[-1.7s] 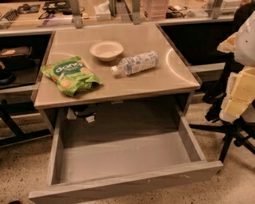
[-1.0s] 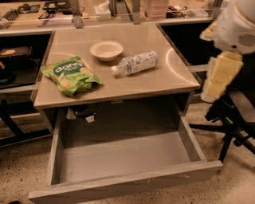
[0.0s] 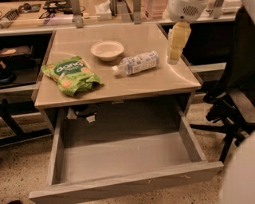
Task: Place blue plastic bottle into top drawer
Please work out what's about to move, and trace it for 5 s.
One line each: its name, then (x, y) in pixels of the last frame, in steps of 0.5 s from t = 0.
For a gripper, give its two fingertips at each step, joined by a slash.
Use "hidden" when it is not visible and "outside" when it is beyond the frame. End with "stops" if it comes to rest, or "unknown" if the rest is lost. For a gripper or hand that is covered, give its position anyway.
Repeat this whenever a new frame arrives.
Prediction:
robot gripper with yellow fingers: (172, 63)/(163, 17) (158, 62)/(149, 20) (151, 64)/(142, 25) (148, 66)/(140, 28) (148, 65)/(141, 29) (148, 68)/(141, 33) (147, 70)/(141, 37) (149, 73)/(143, 41) (148, 75)/(144, 44) (147, 74)/(144, 49) (145, 72)/(144, 54)

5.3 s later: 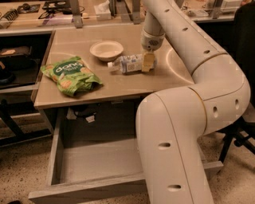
clear plastic bottle with blue label: (133, 63) (134, 60) (135, 58) (135, 56) (136, 58) (137, 66) (137, 78) (134, 99) (132, 118) (130, 127) (128, 141)
robot gripper with yellow fingers: (145, 71)/(144, 55) (147, 68)/(145, 51) (148, 67)/(147, 49) (148, 68)/(149, 48) (150, 72)/(151, 50) (151, 81)/(152, 58) (151, 94)/(152, 71) (147, 114)/(149, 92) (144, 134)/(147, 113) (141, 142)/(145, 123) (138, 157)/(143, 139)

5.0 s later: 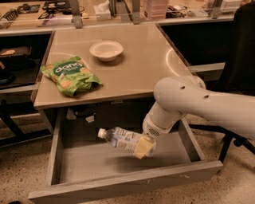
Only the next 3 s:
clear plastic bottle with blue label: (128, 141) (127, 146) (124, 151) stops
robot gripper with yellow fingers: (138, 157)/(143, 139) (135, 161)/(141, 144) (131, 164)/(138, 148) (131, 165)/(138, 148) (131, 165)/(138, 148) (131, 167)/(138, 144) (131, 169)/(139, 141)

